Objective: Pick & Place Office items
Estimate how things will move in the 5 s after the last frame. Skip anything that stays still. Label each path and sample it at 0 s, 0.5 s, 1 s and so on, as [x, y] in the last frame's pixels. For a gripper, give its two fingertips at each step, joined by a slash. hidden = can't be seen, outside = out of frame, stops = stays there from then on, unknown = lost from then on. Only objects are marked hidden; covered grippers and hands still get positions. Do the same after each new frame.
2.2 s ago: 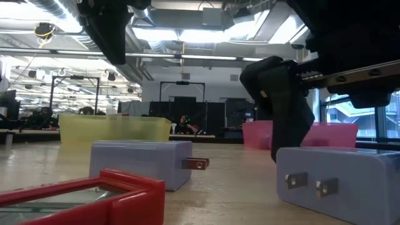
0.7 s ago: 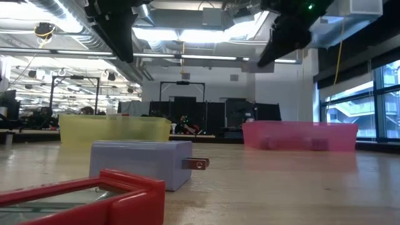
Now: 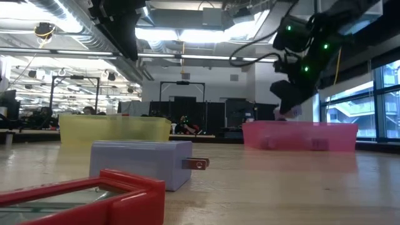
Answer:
lavender wall charger: [288, 112] [289, 129] [288, 133] [288, 137] stops
lavender wall charger: [143, 164] [143, 164] [143, 164] [143, 164] [143, 164] [143, 164] [143, 164] [143, 164] [153, 148] [165, 127] [196, 73]
robot's left gripper: [129, 58]/[136, 61] [131, 57]/[137, 60] [131, 57]/[137, 60] [130, 57]/[136, 60] [132, 54]/[133, 47] [133, 40]/[132, 29] [149, 57]/[146, 40] [158, 134]/[125, 141] [165, 146]/[137, 160] [167, 153]/[148, 164] [204, 38]/[213, 43]
robot's right gripper: [282, 112]/[291, 108] [281, 124]/[290, 122] [283, 129]/[293, 127] [277, 125]/[291, 124] [253, 100]/[266, 105] [281, 70]/[278, 89] [338, 35]/[313, 66] [334, 36]/[312, 66] [335, 36]/[312, 66] [334, 36]/[312, 66] [282, 31]/[290, 65]

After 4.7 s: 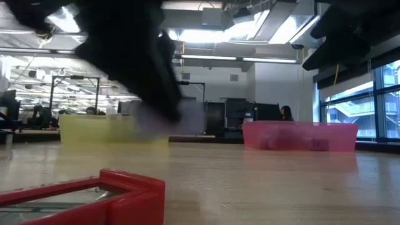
lavender wall charger: [170, 119] [214, 43] [231, 36] [236, 35] [241, 34] [254, 69] [275, 100] [291, 121] [299, 132] [303, 139] [304, 141]
robot's left gripper: [181, 121]/[172, 128] [210, 37]/[222, 42] [227, 29]/[239, 36] [242, 21]/[253, 29] [240, 20]/[254, 29] [221, 10]/[238, 24] [232, 21]/[246, 34] [242, 41]/[256, 47] [240, 44]/[254, 51] [239, 48]/[251, 48] [193, 49]/[198, 24]
robot's right gripper: [314, 36]/[306, 67] [266, 13]/[272, 52] [242, 21]/[251, 57] [237, 22]/[244, 49] [239, 28]/[241, 41] [246, 65]/[251, 72] [269, 102]/[275, 104] [287, 117]/[294, 117] [289, 127]/[296, 126] [284, 118]/[296, 116] [278, 93]/[286, 97]

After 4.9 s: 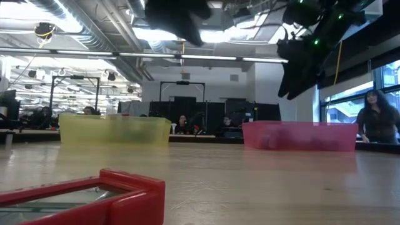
red staple box: [81, 202] [81, 202] [81, 202] [83, 203] [74, 178] [150, 159] [148, 159] [140, 152] [144, 117] [149, 81] [140, 104]
robot's left gripper: [206, 44]/[213, 19] [154, 81]/[175, 43] [130, 99]/outside [103, 128]/outside [89, 180]/outside [154, 143]/[119, 188] [149, 154]/[123, 188] [139, 168]/[127, 182] [173, 73]/[177, 72] [147, 81]/[150, 83] [131, 114]/[134, 116]
robot's right gripper: [280, 97]/[289, 100] [281, 87]/[284, 92] [286, 84]/[287, 90] [288, 83]/[288, 89] [286, 83]/[288, 89] [286, 82]/[288, 90] [286, 82]/[288, 89] [286, 82]/[288, 89] [288, 82]/[290, 91] stops

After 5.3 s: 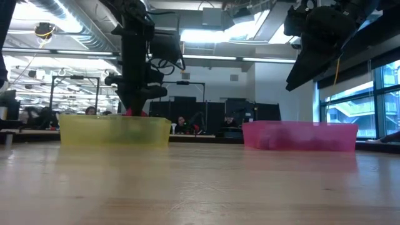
red staple box: [135, 117] [134, 121] [132, 124] stops
red staple box: hidden hidden hidden hidden hidden hidden hidden [358, 184] [356, 184] [347, 182] [327, 178]
robot's left gripper: [133, 118]/[136, 119] [132, 116]/[138, 119] [150, 87]/[157, 88] [177, 62]/[184, 57] [174, 45]/[181, 38] stops
robot's right gripper: [289, 83]/[288, 90] [290, 83]/[289, 90] [339, 56]/[323, 77] outside outside outside outside/[369, 157] outside/[356, 140] outside/[344, 160] outside/[312, 160] [383, 203]/[317, 187]

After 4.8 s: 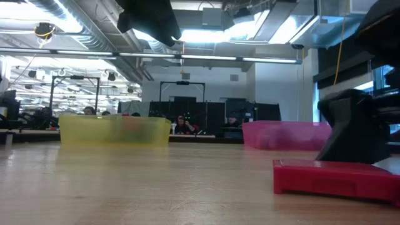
red staple box: [338, 180] [312, 174] [283, 107] [253, 40] [248, 24] [246, 19] [244, 12] [241, 5] [244, 4] [244, 54] [266, 160]
robot's left gripper: [174, 45]/[179, 39] [174, 45]/[179, 39] [175, 44]/[180, 38] [207, 2]/outside [226, 12]/outside [241, 9]/outside [233, 22]/outside [238, 14]/outside [242, 7]/outside [241, 8]/outside [235, 18]/[237, 14]
robot's right gripper: outside/[313, 176] [345, 193]/[311, 182] [321, 136]/[303, 141] [260, 34]/[258, 42] [255, 28]/[256, 24] [255, 27]/[256, 22] [251, 18]/[253, 15] [251, 14]/[252, 14] [251, 15]/[252, 14] [252, 4]/[251, 10] [286, 23]/[272, 40]

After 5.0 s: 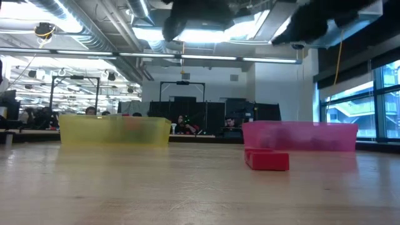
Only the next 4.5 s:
red staple box: [266, 160] [266, 160] [266, 160] [267, 160] [255, 123] [239, 53] [234, 28] [232, 26] [230, 30] [227, 42]
robot's left gripper: [235, 18]/[237, 14] [208, 60]/[217, 48] [197, 64]/[207, 49] [195, 65]/[205, 50] [194, 66]/[208, 51] [212, 56]/[227, 36] [229, 41]/[243, 18] [232, 36]/[242, 20] [235, 32]/[240, 23] [235, 35]/[239, 29]
robot's right gripper: [286, 23]/[272, 40] [338, 122]/[283, 114] [270, 144]/[254, 142] [262, 169]/[250, 161] [262, 158]/[252, 152] [231, 39]/[230, 50] [226, 27]/[226, 31] [225, 25]/[225, 25] [225, 25]/[225, 24] [228, 34]/[228, 36]

